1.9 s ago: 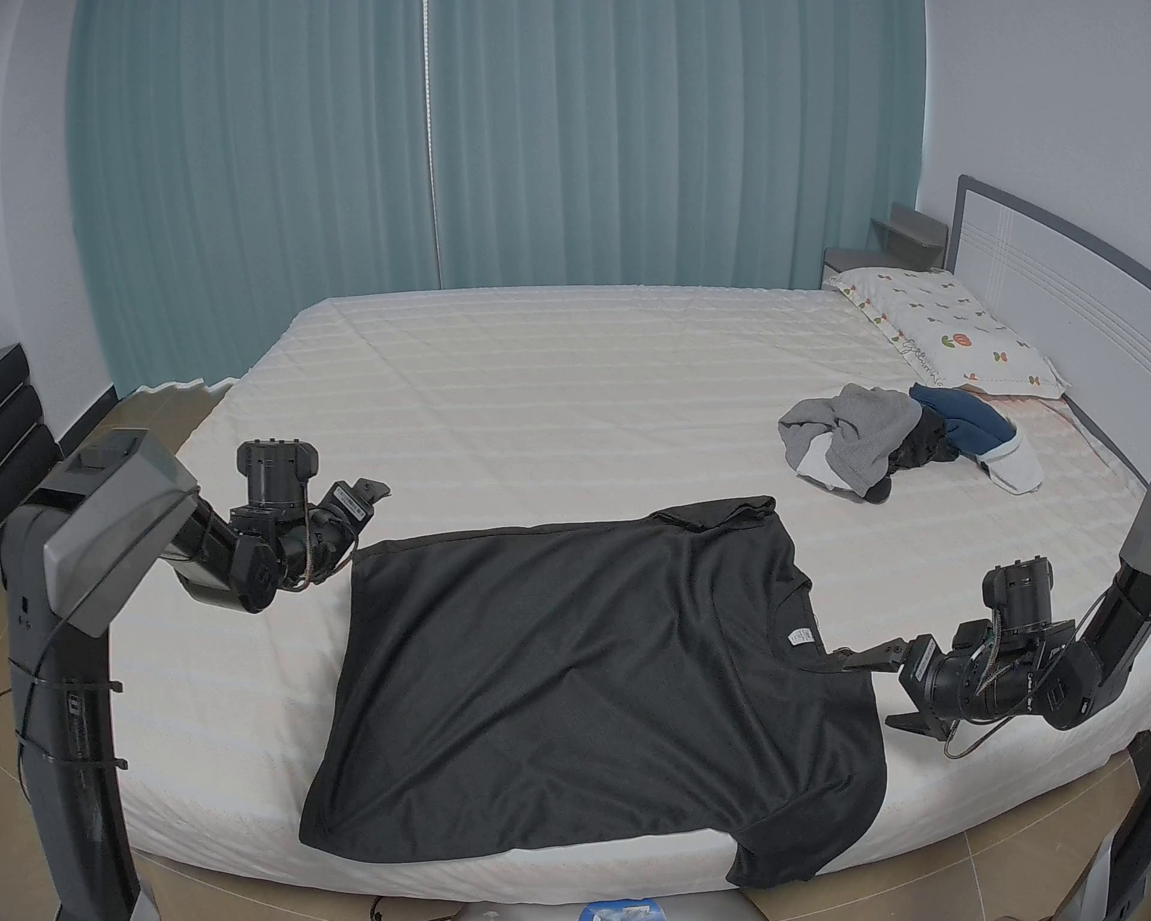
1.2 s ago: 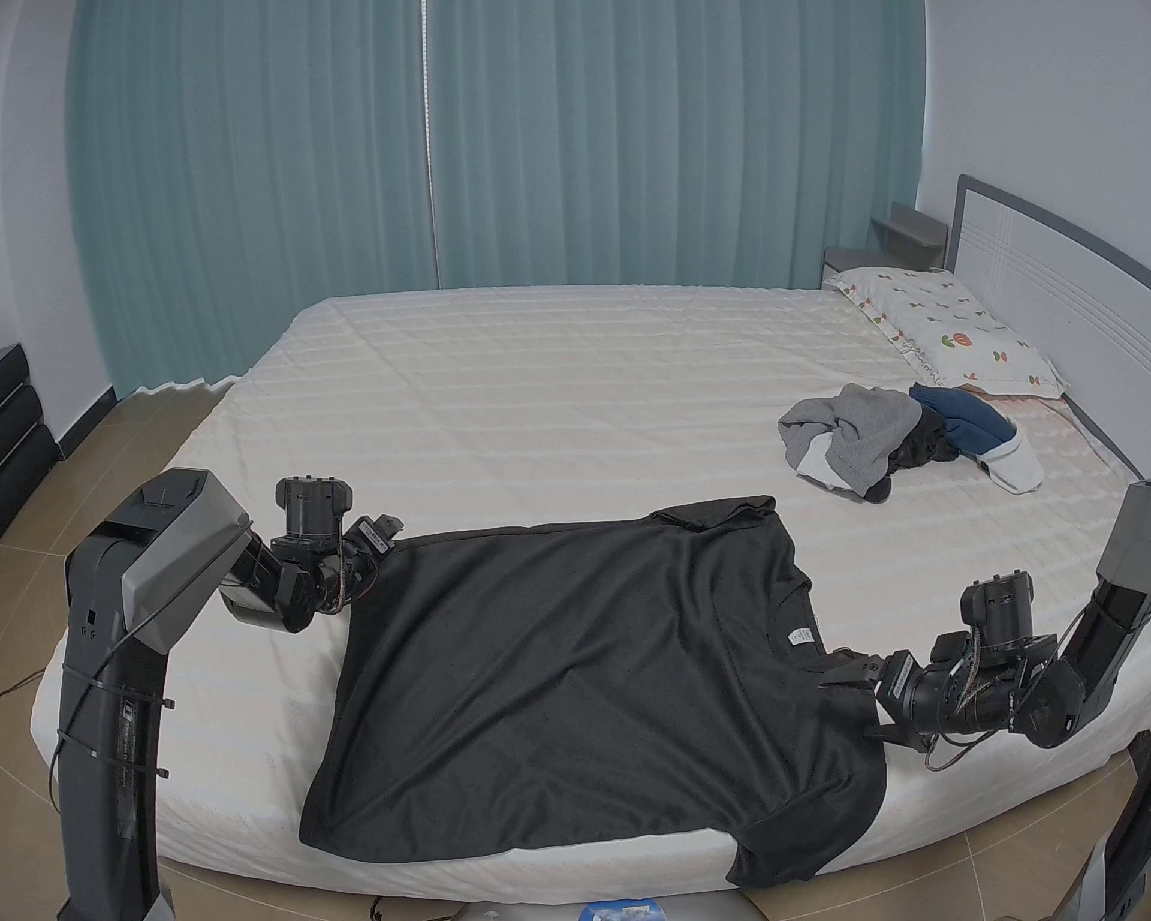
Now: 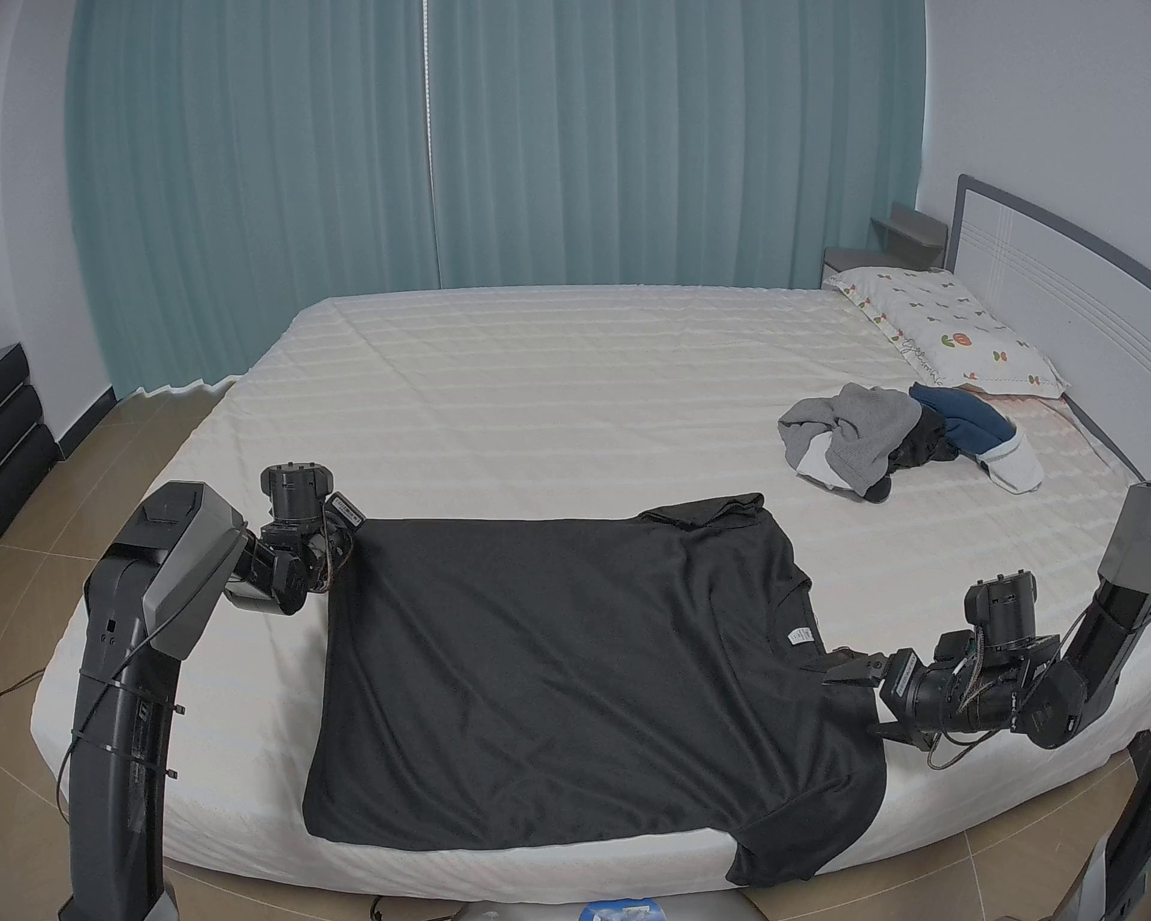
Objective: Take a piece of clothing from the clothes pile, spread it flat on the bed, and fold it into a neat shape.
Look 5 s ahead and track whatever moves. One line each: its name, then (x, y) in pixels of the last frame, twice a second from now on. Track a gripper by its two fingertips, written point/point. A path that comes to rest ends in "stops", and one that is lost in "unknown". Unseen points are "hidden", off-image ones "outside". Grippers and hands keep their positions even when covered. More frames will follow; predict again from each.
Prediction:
black T-shirt: (592, 684) (588, 680) (581, 676) (577, 676) (579, 680) (579, 680) (576, 653) (577, 637) stops
robot's left gripper: (338, 523)/(340, 520) (333, 507)/(336, 504) (321, 499)/(323, 496) (312, 501)/(314, 499) (303, 537)/(339, 489) (296, 569)/(336, 515) (284, 657)/(330, 600) (297, 737)/(348, 684) (311, 741)/(363, 691) (322, 731)/(325, 728) (296, 747)/(299, 744)

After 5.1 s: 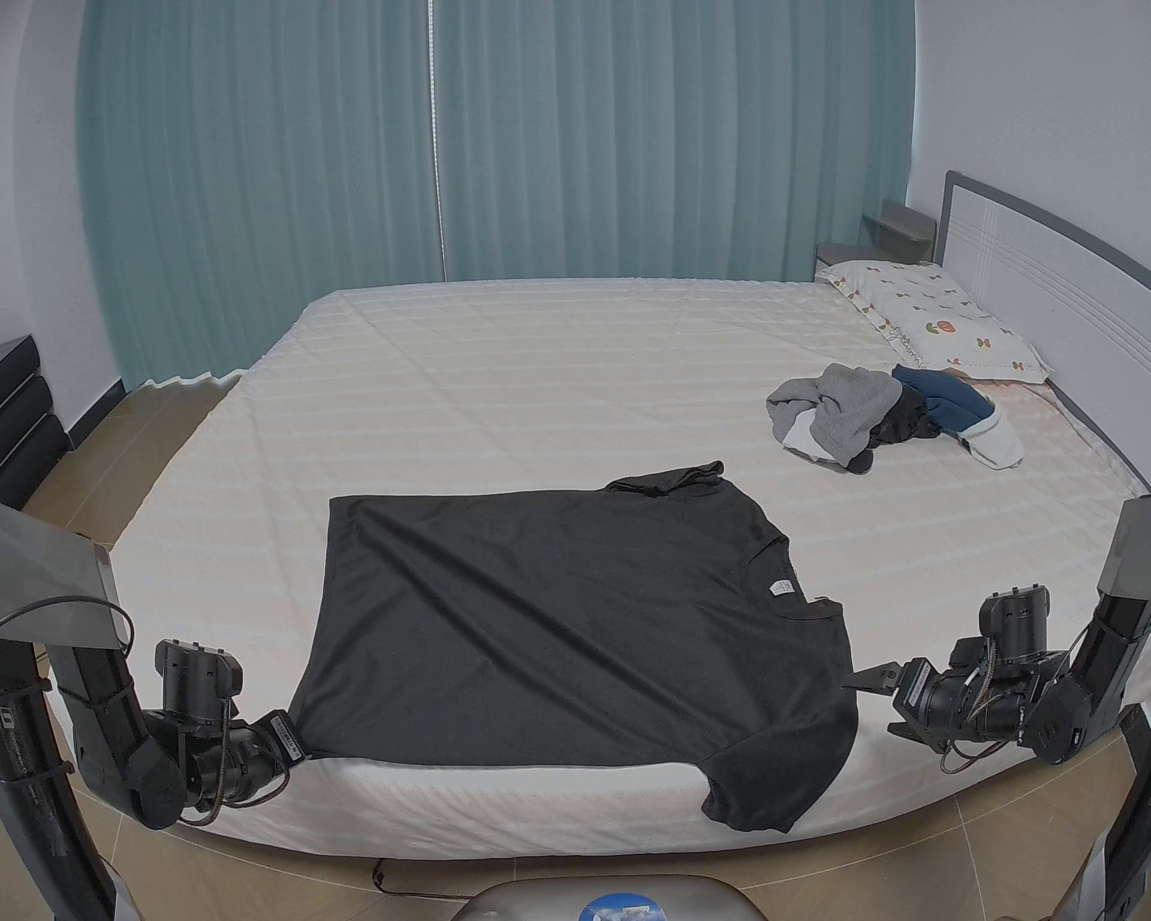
black T-shirt: (572, 633) (567, 640) (567, 640) (567, 640) (567, 640) (568, 642) (570, 644) (578, 644) (588, 644) (597, 655) (599, 707)
robot's left gripper: (291, 750)/(294, 748) (276, 767)/(280, 765) (280, 767)/(283, 765) (279, 767)/(283, 765) (279, 768)/(283, 766) (278, 771)/(283, 769) (249, 774)/(314, 744) (248, 750)/(310, 718) (244, 743)/(305, 710) (243, 732)/(300, 692) (253, 740)/(307, 696)
robot's right gripper: (848, 676)/(891, 720) (840, 689)/(884, 731) (814, 685)/(860, 724) (818, 699)/(845, 718) (846, 722)/(849, 724) (852, 727)/(855, 729) (830, 692)/(882, 725) (848, 664)/(894, 705) (855, 655)/(899, 697) (857, 637)/(899, 683) (821, 586)/(869, 633)

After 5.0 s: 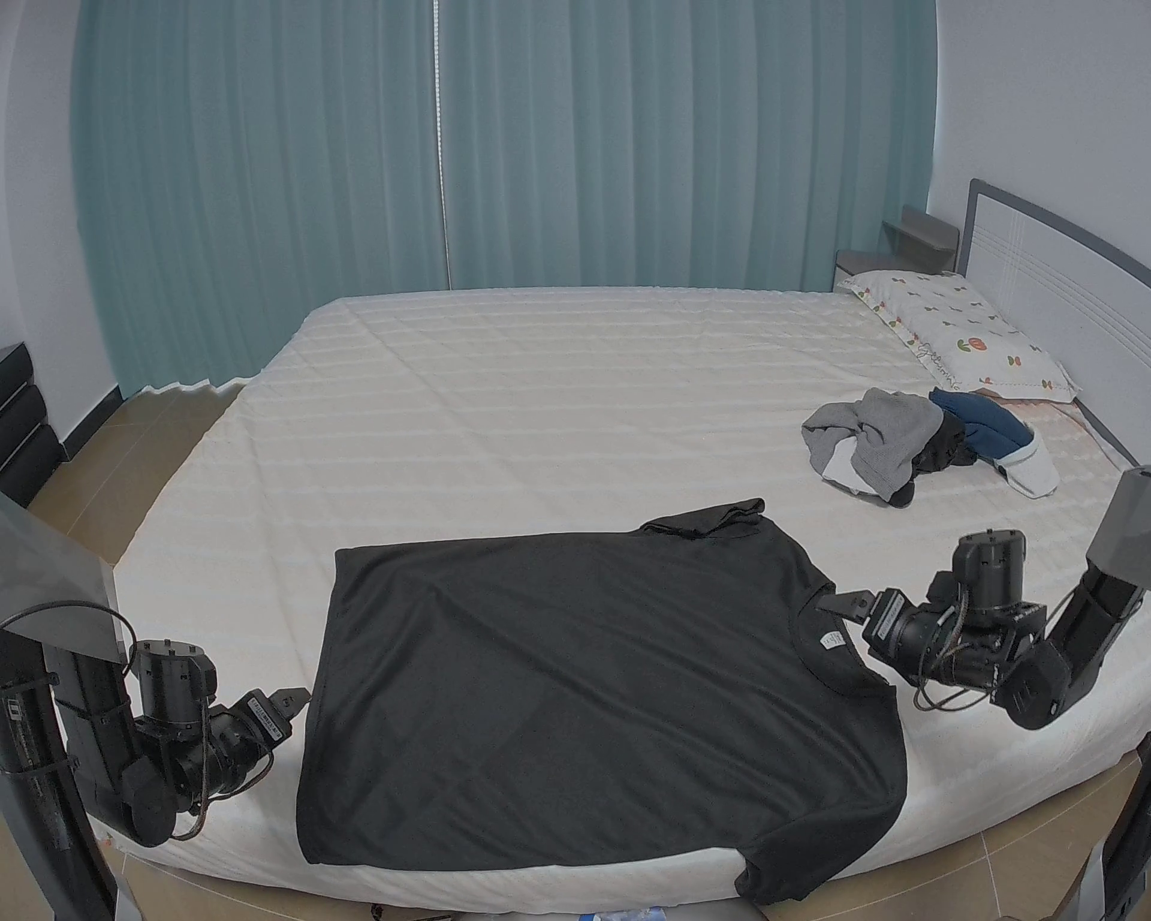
robot's left gripper: (253, 740)/(307, 696) (263, 733)/(310, 681) (268, 731)/(313, 678) (268, 732)/(314, 680) (271, 735)/(318, 683) (273, 737)/(320, 685) (276, 739)/(324, 688) (277, 731)/(324, 680) (294, 645)/(340, 590) (312, 556)/(355, 504) (325, 572)/(353, 540)
robot's right gripper: (821, 586)/(869, 633) (753, 504)/(805, 552) (707, 515)/(760, 557) (698, 501)/(750, 542) (713, 510)/(725, 520) (724, 473)/(727, 475) (723, 490)/(743, 497) (736, 496)/(788, 518) (770, 506)/(816, 534) (772, 504)/(815, 538) (770, 494)/(812, 529)

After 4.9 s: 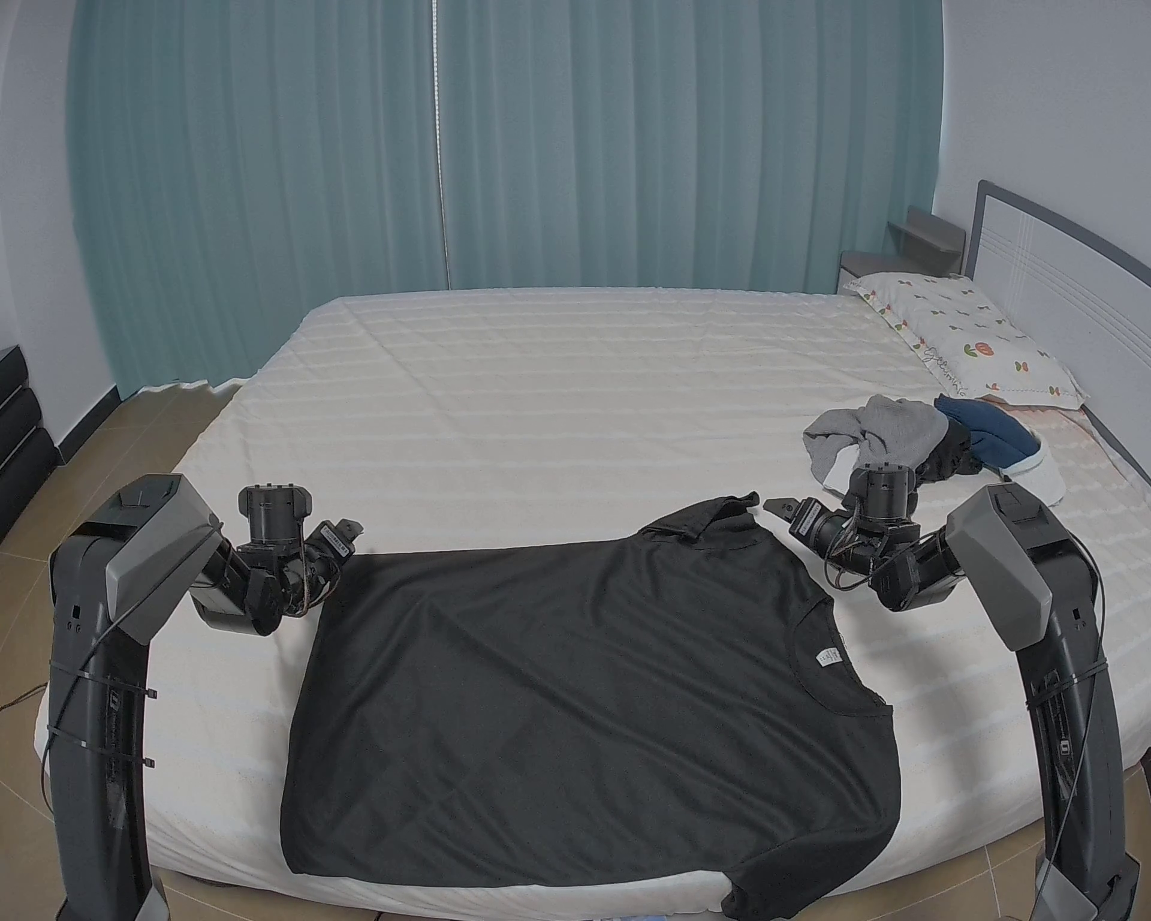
black T-shirt: (592, 718) (591, 714) (590, 710) (589, 703) (587, 690) (590, 692) (594, 700) (595, 701) (595, 699) (595, 671) (595, 643)
robot's left gripper: (318, 578)/(359, 534) (339, 560)/(341, 557) (338, 554)/(340, 551) (327, 528)/(329, 525) (326, 515)/(328, 513) (328, 524)/(330, 521) (313, 552)/(351, 502) (302, 563)/(339, 509) (290, 583)/(330, 524) (279, 724)/(323, 663) (285, 744)/(328, 690)
robot's right gripper: (771, 497)/(813, 531) (758, 497)/(801, 531) (775, 522)/(777, 523) (798, 485)/(801, 487) (804, 477)/(807, 479) (806, 477)/(808, 479) (785, 483)/(819, 510) (799, 481)/(844, 518) (828, 535)/(873, 578) (859, 661)/(899, 708) (870, 684)/(907, 732)

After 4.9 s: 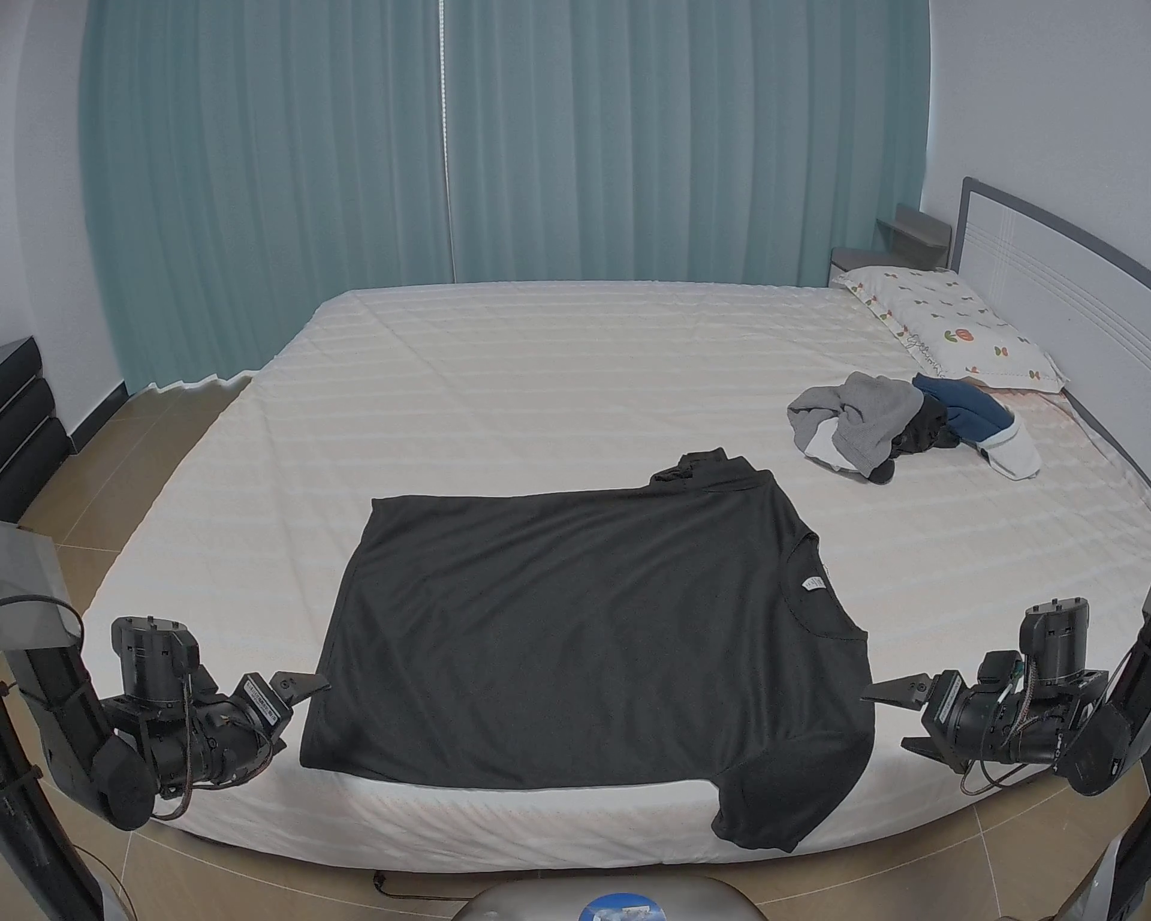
robot's left gripper: (284, 743)/(326, 686) (297, 765)/(349, 718) (306, 760)/(354, 709) (310, 755)/(355, 701) (312, 750)/(358, 697) (320, 737)/(323, 734) (322, 742)/(326, 738) (316, 743)/(319, 740) stops
robot's right gripper: (869, 685)/(906, 733) (871, 677)/(906, 725) (869, 682)/(905, 729) (868, 684)/(904, 731) (868, 684)/(904, 731) (869, 689)/(906, 735) (857, 713)/(901, 747) (844, 688)/(888, 721) (850, 678)/(852, 680) (845, 628)/(848, 630) (827, 611)/(865, 642)

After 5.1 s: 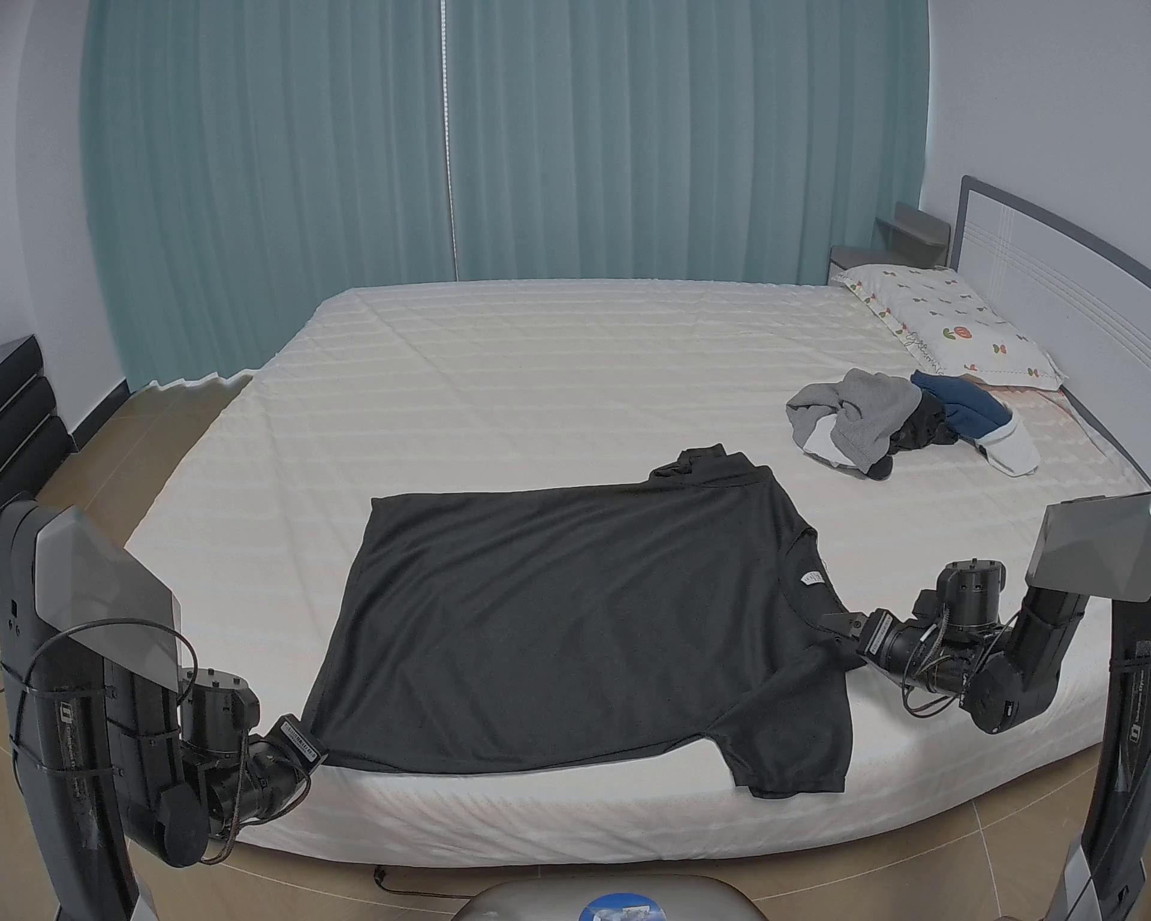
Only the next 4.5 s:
black T-shirt: (590, 628) (590, 628) (590, 628) (591, 629) (598, 635) (602, 647) (610, 668) stops
robot's left gripper: (318, 750)/(321, 747) (318, 750)/(321, 747) (318, 750)/(321, 746) (318, 751)/(321, 747) (313, 751)/(316, 748) (307, 782)/(311, 780) (303, 809)/(308, 807) (300, 843)/(305, 842) (288, 840)/(294, 840) (286, 760)/(291, 757)
robot's right gripper: (831, 615)/(874, 650) (848, 672)/(890, 700) (816, 696)/(862, 717) (844, 713)/(847, 714) (881, 729)/(884, 730) (909, 744)/(911, 745) (929, 777)/(932, 778) (948, 794)/(952, 795) (964, 796)/(968, 796) (970, 754)/(973, 755)

